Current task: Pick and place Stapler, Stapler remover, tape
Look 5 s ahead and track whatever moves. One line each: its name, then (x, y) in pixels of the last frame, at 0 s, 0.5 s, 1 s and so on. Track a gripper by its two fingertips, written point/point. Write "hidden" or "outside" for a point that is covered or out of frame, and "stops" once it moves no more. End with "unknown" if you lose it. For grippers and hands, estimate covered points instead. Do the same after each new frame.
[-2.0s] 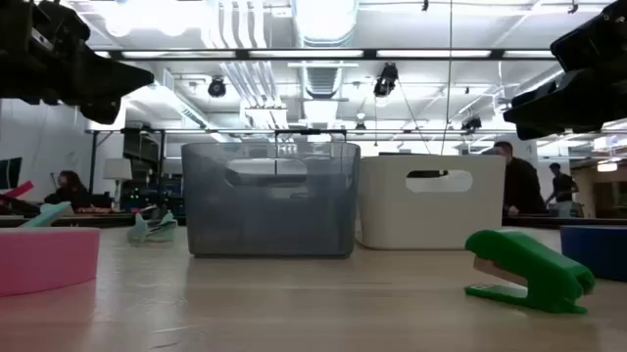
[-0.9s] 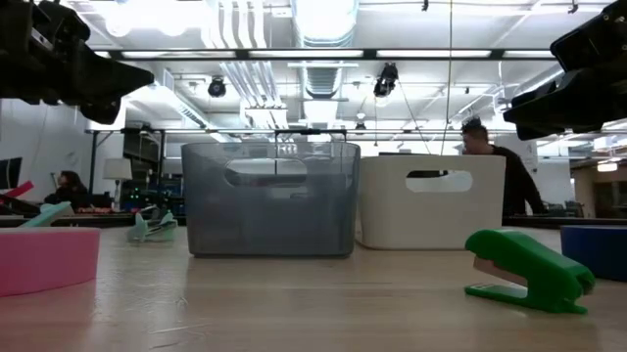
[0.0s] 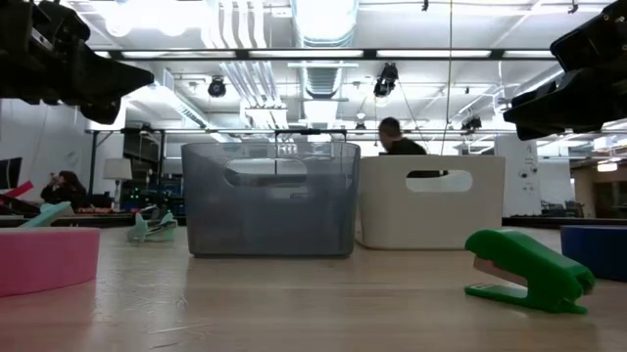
blue tape roll: (613, 253) (613, 253) (613, 253) (613, 253) (613, 253) (613, 253) (613, 253) (609, 223) (604, 193) (586, 60) (414, 86)
translucent gray basket: (270, 199) (270, 199) (270, 199) (270, 199) (270, 199) (270, 199) (270, 199) (263, 199) (255, 199) stops
white plastic basket: (431, 202) (431, 202) (431, 202) (431, 202) (431, 202) (431, 202) (431, 202) (424, 202) (417, 202) stops
robot's right gripper: (505, 119)/(505, 119) (505, 119)/(505, 119) (504, 110)/(504, 110) (561, 22)/(561, 22) (560, 25)/(547, 40) (568, 155)/(545, 179) (617, 213)/(580, 224) outside/(593, 259) (587, 223)/(578, 224) (543, 86)/(533, 92) (400, 96)/(398, 96)

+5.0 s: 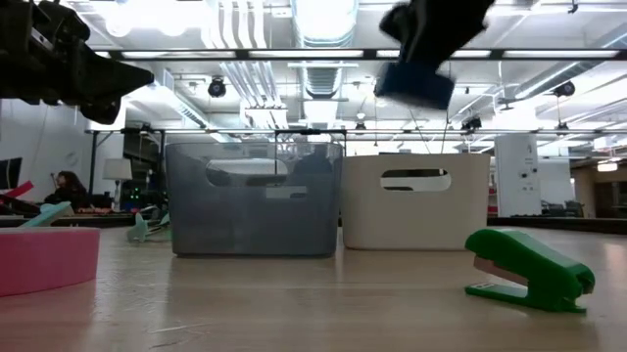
blue tape roll: (414, 86) (412, 169) (411, 195) hidden hidden hidden hidden hidden hidden hidden hidden
robot's right gripper: (400, 96)/(398, 96) (403, 163)/(402, 163) (414, 193)/(413, 192) (419, 202)/(416, 200) (412, 198)/(408, 194) (416, 155)/(409, 156) (547, 85)/(514, 101) outside outside outside outside

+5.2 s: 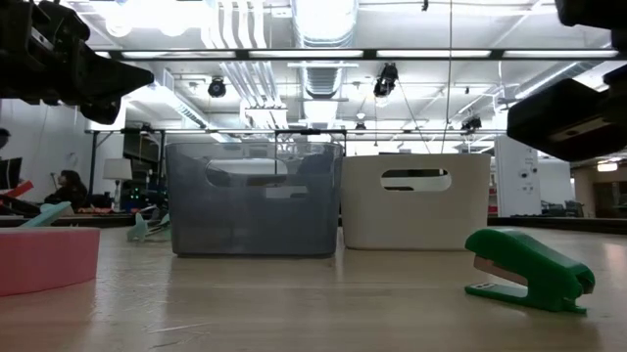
green tape roll: hidden hidden (471, 25) (418, 78) (413, 144) (412, 178) (409, 185) (409, 190) (409, 190) (410, 192) (411, 195)
robot's right gripper: outside outside/(621, 144) (438, 27)/(433, 29) (398, 78)/(396, 78) (411, 141)/(409, 140) (406, 167)/(404, 165) (404, 177)/(403, 176) (409, 187)/(407, 185) (408, 186)/(407, 184) (409, 187)/(408, 186) (412, 190)/(411, 189)

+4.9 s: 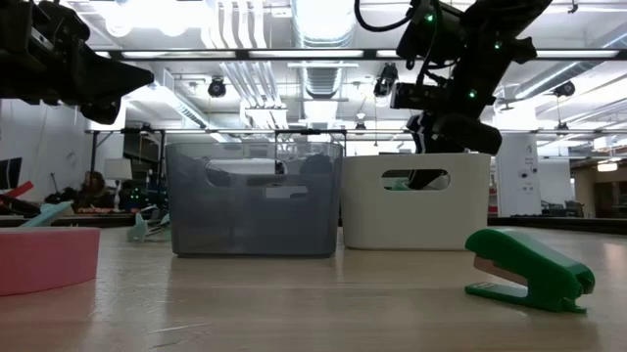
robot's right gripper: (412, 190)/(411, 189) (412, 190)/(411, 188) (401, 177)/(398, 173) (405, 153)/(402, 152) (424, 126)/(416, 130) (452, 32)/(436, 51) (511, 5)/(493, 26) (540, 16)/(526, 30) (495, 85)/(495, 85) (452, 46)/(452, 46) (435, 86)/(435, 86)

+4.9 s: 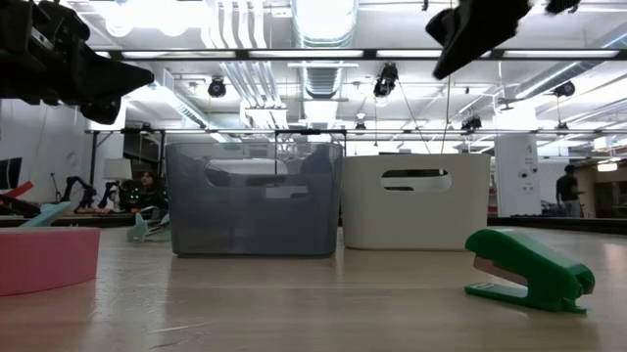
robot's right gripper: (438, 78)/(438, 78) (435, 123)/(435, 123) (442, 173)/(442, 173) (442, 200)/(436, 197) (436, 213)/(425, 206) (440, 227)/(428, 220) (437, 228)/(427, 223) (433, 229)/(426, 226) (431, 229)/(427, 227) (428, 225)/(426, 224) (428, 206)/(426, 206)

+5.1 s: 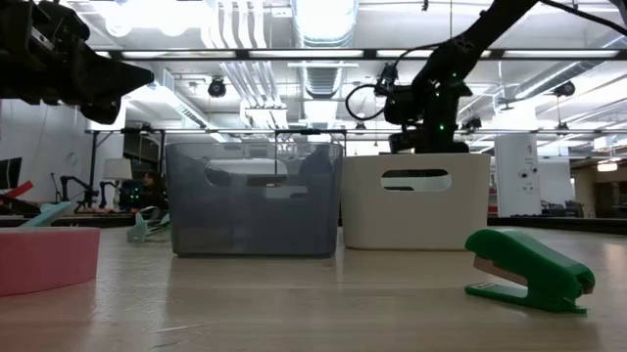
small blue stapler: hidden hidden hidden hidden (324, 78) (310, 66) (293, 50) (295, 83) (303, 111) (298, 152) (275, 223)
robot's right gripper: (428, 203)/(427, 203) (420, 187)/(418, 188) (402, 166)/(400, 166) (380, 140)/(377, 141) (334, 92)/(329, 94) (316, 64)/(310, 67) (302, 57)/(297, 59) (298, 91)/(295, 93) (302, 120)/(299, 123) (305, 129)/(301, 133) (287, 149)/(283, 156)

